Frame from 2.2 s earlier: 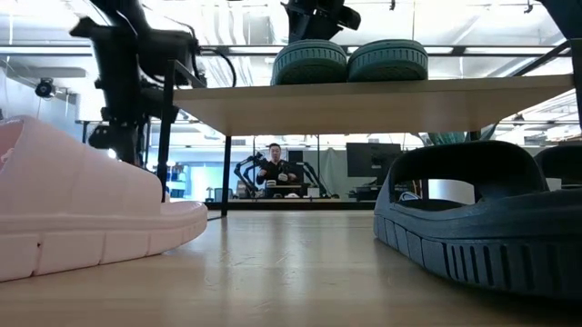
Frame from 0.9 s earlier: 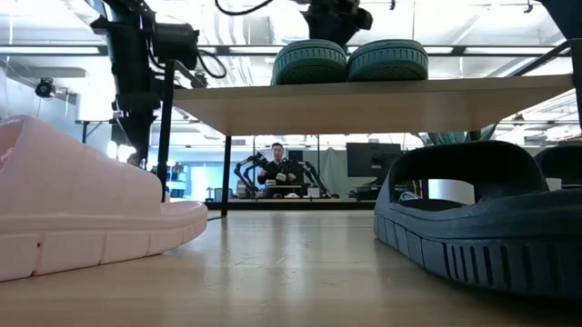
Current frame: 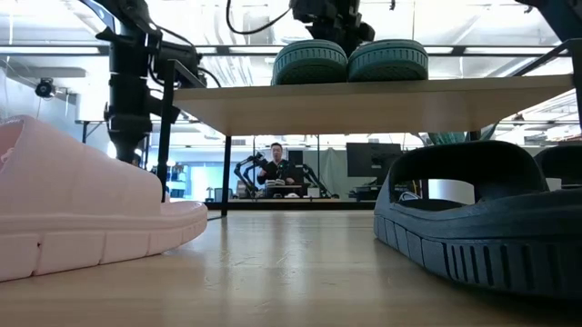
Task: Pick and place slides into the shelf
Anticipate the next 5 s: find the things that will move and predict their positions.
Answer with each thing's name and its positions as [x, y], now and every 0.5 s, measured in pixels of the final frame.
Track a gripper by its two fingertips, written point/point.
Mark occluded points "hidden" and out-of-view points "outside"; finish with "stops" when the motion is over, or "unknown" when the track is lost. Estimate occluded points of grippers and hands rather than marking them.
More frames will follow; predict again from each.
pink slide: hidden hidden hidden hidden hidden hidden [216, 5] [235, 27] [233, 55] [209, 85] [190, 109]
left gripper: [120, 174]/[135, 173] [111, 192]/[130, 191] [115, 193]/[132, 192] [123, 189]/[137, 188] outside outside outside outside outside outside outside
right gripper: [331, 80]/[344, 80] [325, 89]/[338, 89] [322, 91]/[334, 91] [319, 91]/[332, 91] [327, 74]/[339, 75] [341, 47]/[351, 49] [355, 20]/[364, 23] [362, 5]/[368, 8] [363, 3]/[369, 6] [364, 15]/[371, 18] [368, 33]/[376, 35]

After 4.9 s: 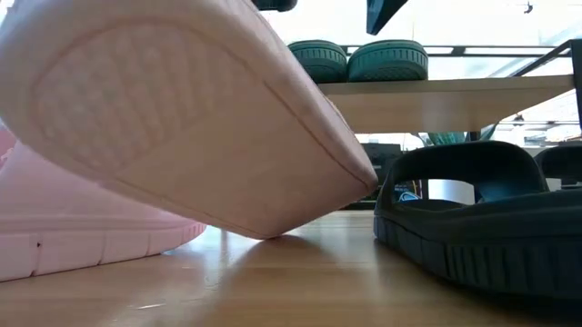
pink slide: [80, 207] [80, 207] [80, 207] [80, 207] [80, 207] [86, 206] [101, 185] [109, 148] [109, 129] [115, 144] [115, 178]
pink slide: [182, 109] [223, 111] [225, 156] [226, 200] [227, 227] [227, 227] [227, 225] [226, 220] stops
left gripper: outside outside outside outside outside [27, 153]/[60, 145] [103, 167]/[137, 156] [161, 139]/[174, 135] [173, 113]/[182, 111] [192, 139]/[201, 135] [190, 140]/[205, 134]
right gripper: [367, 33]/[376, 35] [370, 32]/[378, 34] [373, 28]/[381, 30] [376, 24]/[383, 27] [378, 24]/[386, 27] [380, 29]/[388, 31] [381, 31]/[389, 33] [382, 29]/[390, 31] [385, 28]/[393, 30] [388, 36]/[396, 39] [392, 33]/[400, 36]

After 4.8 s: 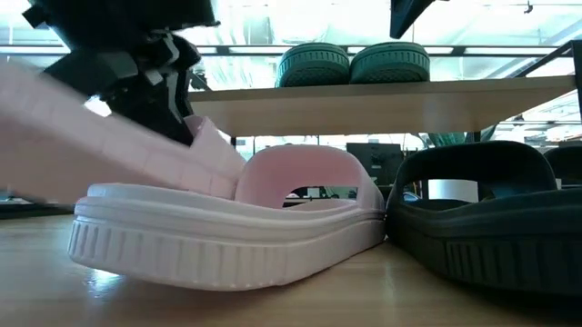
pink slide: [115, 158] [116, 209] [116, 209] [116, 209] [119, 208] [125, 206] [127, 205] [127, 205] [127, 205] [127, 205] [142, 204]
pink slide: [230, 221] [230, 221] [230, 221] [230, 221] [230, 221] [230, 221] [230, 221] [230, 221] [230, 221] [238, 222] [269, 215]
left gripper: [190, 146]/[200, 142] [191, 131]/[212, 123] outside outside outside outside outside outside outside outside outside
right gripper: [390, 36]/[398, 39] [396, 29]/[403, 32] [401, 35]/[409, 37] [438, 16]/[446, 18] outside outside outside outside [104, 193]/[147, 220] [122, 216]/[156, 236] [210, 192]/[234, 204]

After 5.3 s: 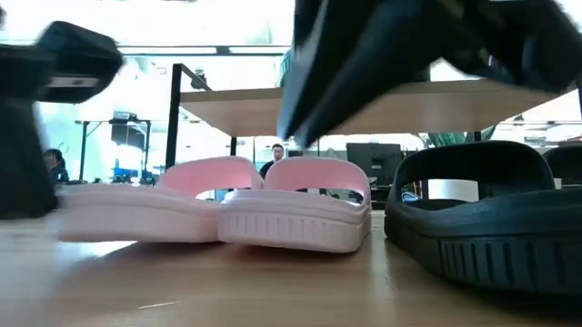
pink slide: [164, 203] [189, 203] [195, 203] [195, 203] [195, 203] [195, 203] [195, 203] [195, 203] [195, 203] [200, 202] [212, 202]
black slide: [491, 220] [491, 220] [491, 220] [477, 210] [466, 206] stops
black slide: [568, 200] [568, 200] [568, 200] [561, 200] [559, 200] [559, 200] [555, 201] [545, 202] [538, 203] stops
left gripper: [38, 216]/[56, 207] [29, 216]/[49, 207] [5, 205]/[17, 197] [0, 202]/[10, 194] [6, 205]/[21, 195] [11, 207]/[29, 195] [11, 207]/[29, 195] [11, 207]/[29, 195] [10, 205]/[28, 193] [73, 211]/[90, 199] [158, 233]/[173, 222]
right gripper: [283, 136]/[302, 145] [417, 112]/[443, 120] outside [559, 232]/[577, 236] [511, 203]/[529, 209] [475, 182]/[493, 188] outside outside outside outside [282, 174]/[302, 184]

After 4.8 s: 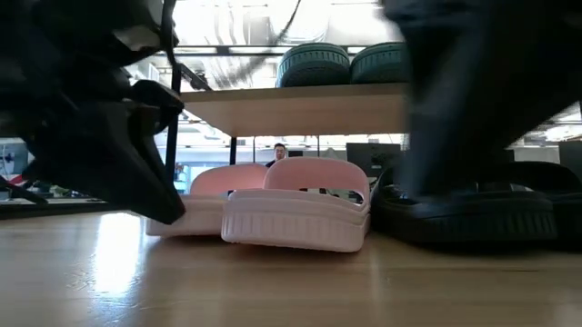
pink slide: [207, 202] [213, 202] [213, 202] [221, 201] [234, 200] stops
pink slide: [297, 207] [297, 207] [302, 205] [310, 203] [310, 203] [311, 203] [314, 202] [317, 201] [318, 201] [319, 201] [323, 200]
black slide: [462, 204] [462, 204] [461, 204] [459, 204] [459, 204] [457, 204] [457, 204] [457, 204] [455, 204] [439, 204] [413, 203]
left gripper: [170, 223]/[185, 213] [132, 240]/[149, 228] [103, 241]/[122, 228] [136, 228]/[151, 217] [185, 216]/[195, 206] outside outside outside outside outside outside
right gripper: [400, 186]/[421, 196] [236, 204]/[257, 213] [264, 249]/[282, 255] [255, 194]/[272, 199] [258, 143]/[275, 151] [340, 177]/[353, 183] [279, 224]/[292, 227] [330, 210]/[344, 214] [507, 171]/[523, 177] [481, 231]/[498, 236] [443, 209]/[457, 213]

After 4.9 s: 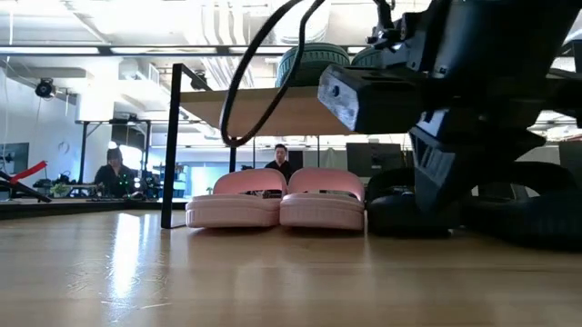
black slide: [527, 203] [526, 203] [519, 203] [516, 203] stops
left gripper: outside outside outside outside outside outside outside outside outside [213, 3]/[211, 9] [218, 15]/[215, 21]
right gripper: [420, 211]/[433, 214] [511, 204]/[529, 209] outside outside outside outside outside [393, 14]/[396, 23] [424, 14]/[427, 22] [456, 13]/[459, 20] [464, 26]/[465, 34]

